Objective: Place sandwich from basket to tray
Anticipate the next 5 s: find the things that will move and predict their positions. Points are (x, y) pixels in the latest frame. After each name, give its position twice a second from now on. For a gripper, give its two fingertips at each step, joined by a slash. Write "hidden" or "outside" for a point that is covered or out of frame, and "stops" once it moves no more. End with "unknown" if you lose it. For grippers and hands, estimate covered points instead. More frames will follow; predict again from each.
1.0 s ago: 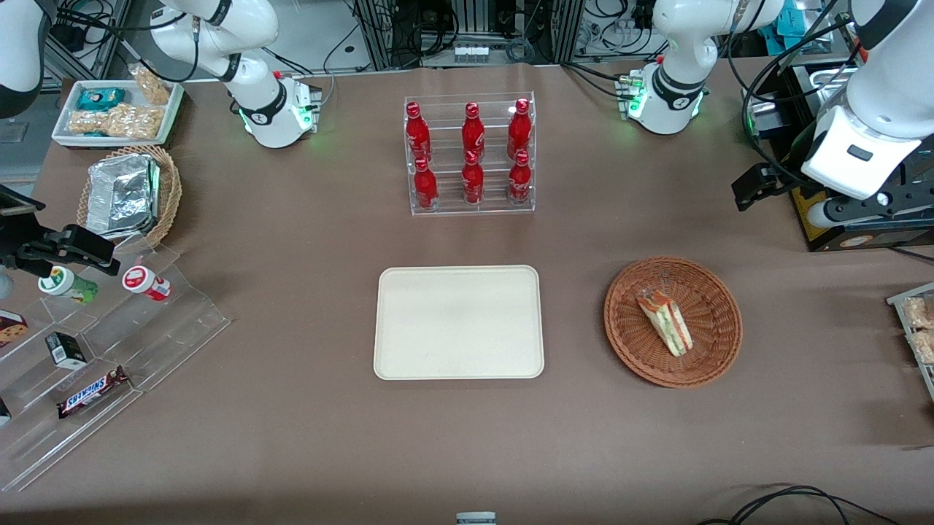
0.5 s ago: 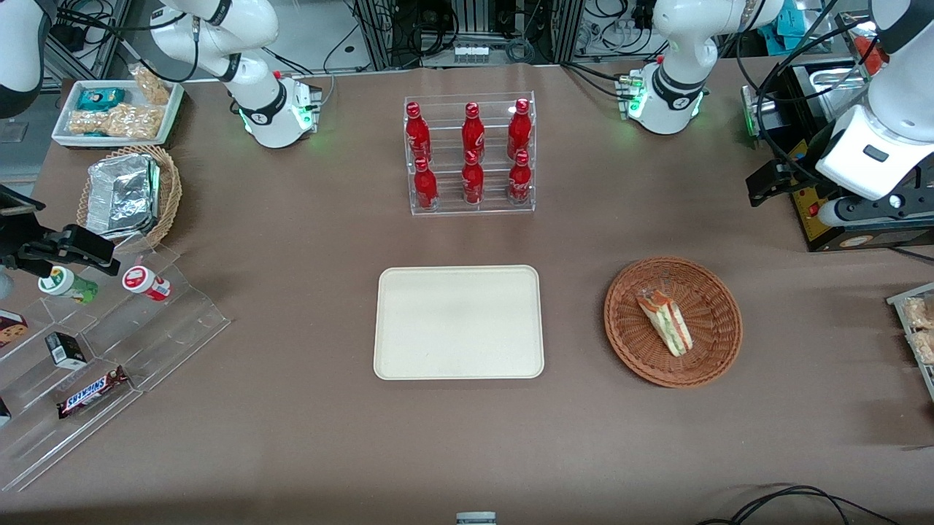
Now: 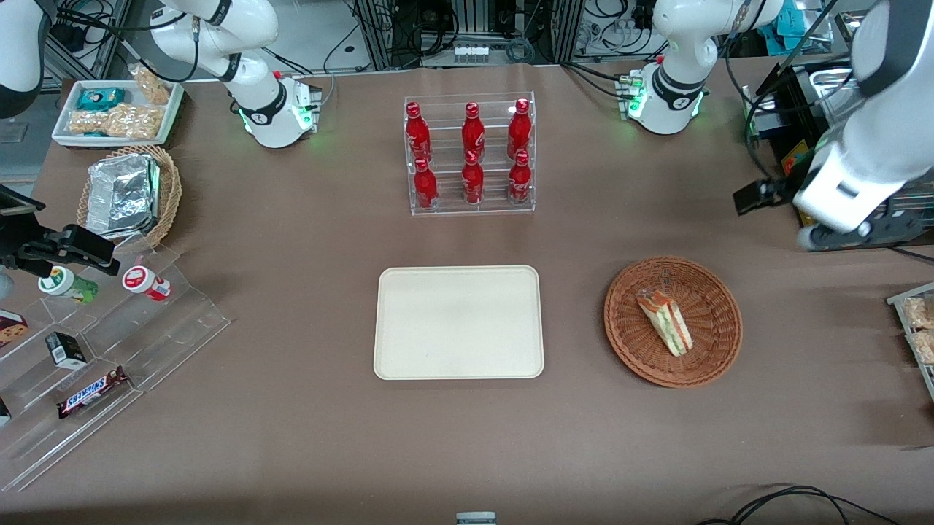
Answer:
wrapped triangular sandwich: (665, 321) (665, 321) (665, 321) (665, 321) (666, 321) (667, 320) (640, 311) (576, 313) (513, 316) (464, 319) (464, 321)
gripper: (740, 211)/(797, 202) (698, 284)/(741, 267) (669, 313)/(699, 289) (659, 327)/(684, 301) (661, 327)/(675, 309) (673, 321)/(676, 316) (640, 305)/(644, 302) (529, 290)/(534, 289) (465, 294)/(470, 294) (465, 307)/(469, 306) (459, 316)/(481, 310)

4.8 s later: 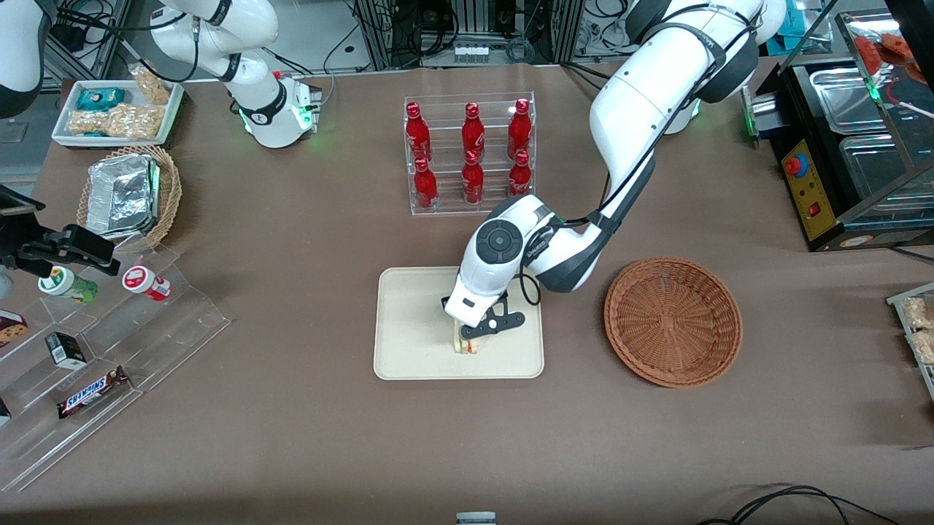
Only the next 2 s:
gripper: (464, 313)/(475, 310) (460, 319)/(498, 308) (540, 285)/(588, 267) (666, 229)/(719, 208) (739, 189)/(797, 176)

